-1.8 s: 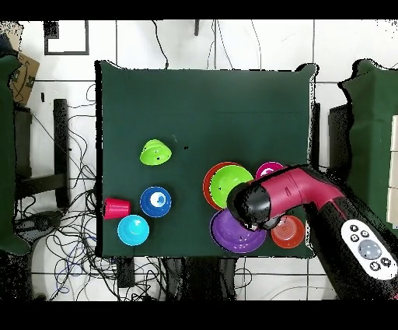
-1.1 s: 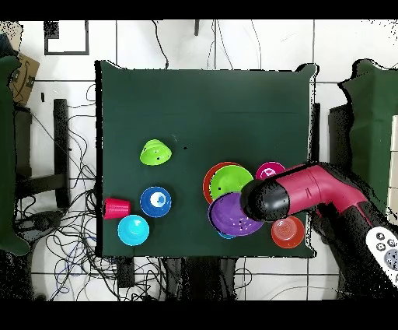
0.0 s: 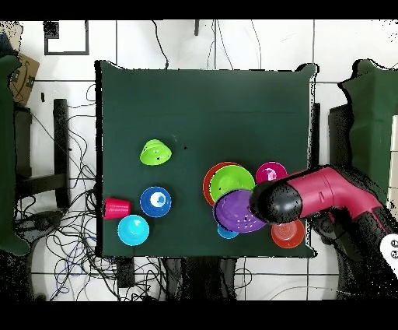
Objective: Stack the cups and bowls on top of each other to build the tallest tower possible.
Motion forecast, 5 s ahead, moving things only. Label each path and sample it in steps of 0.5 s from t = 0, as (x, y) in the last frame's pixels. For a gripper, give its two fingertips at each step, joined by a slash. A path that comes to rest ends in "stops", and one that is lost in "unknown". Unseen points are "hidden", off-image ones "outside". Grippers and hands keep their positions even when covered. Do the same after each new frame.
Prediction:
purple bowl: (241, 210) (252, 210) (254, 208) (245, 207) (234, 203) (232, 197) (234, 199) (232, 199) (230, 202) (223, 204) (221, 203)
gripper: (262, 198)/(262, 198) (274, 201)/(274, 201) (276, 196)/(276, 196) (263, 191)/(263, 191) (251, 186)/(251, 186) (253, 184)/(253, 184) (255, 185)/(255, 185) (254, 185)/(254, 185) (251, 187)/(251, 187) (242, 189)/(242, 189) (236, 185)/(236, 185)

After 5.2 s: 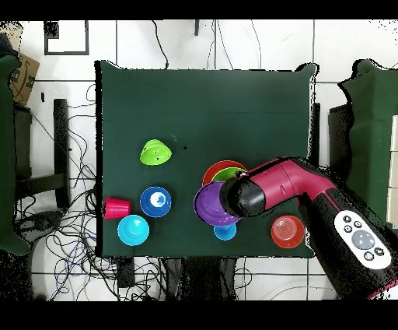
purple bowl: (221, 203) (228, 199) (237, 201) (233, 201) (227, 198) (225, 195) (226, 194) (227, 192) (227, 191) (233, 187) (234, 186)
gripper: (237, 185)/(237, 185) (249, 185)/(249, 185) (257, 186)/(257, 186) (248, 185)/(248, 185) (242, 181)/(242, 181) (241, 179)/(241, 179) (244, 181)/(244, 181) (241, 186)/(248, 177) (242, 186)/(249, 176) (249, 184)/(257, 175) (280, 186)/(291, 176)

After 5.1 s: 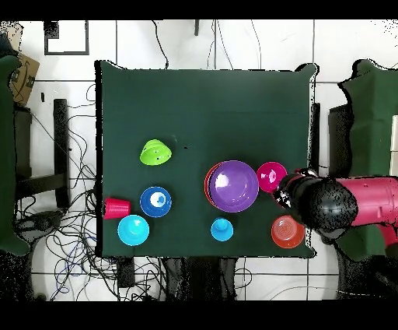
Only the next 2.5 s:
gripper: (284, 186)/(295, 177) (278, 184)/(288, 174) (270, 185)/(281, 175) (266, 183)/(276, 173) (246, 180)/(256, 169) (221, 183)/(228, 172)

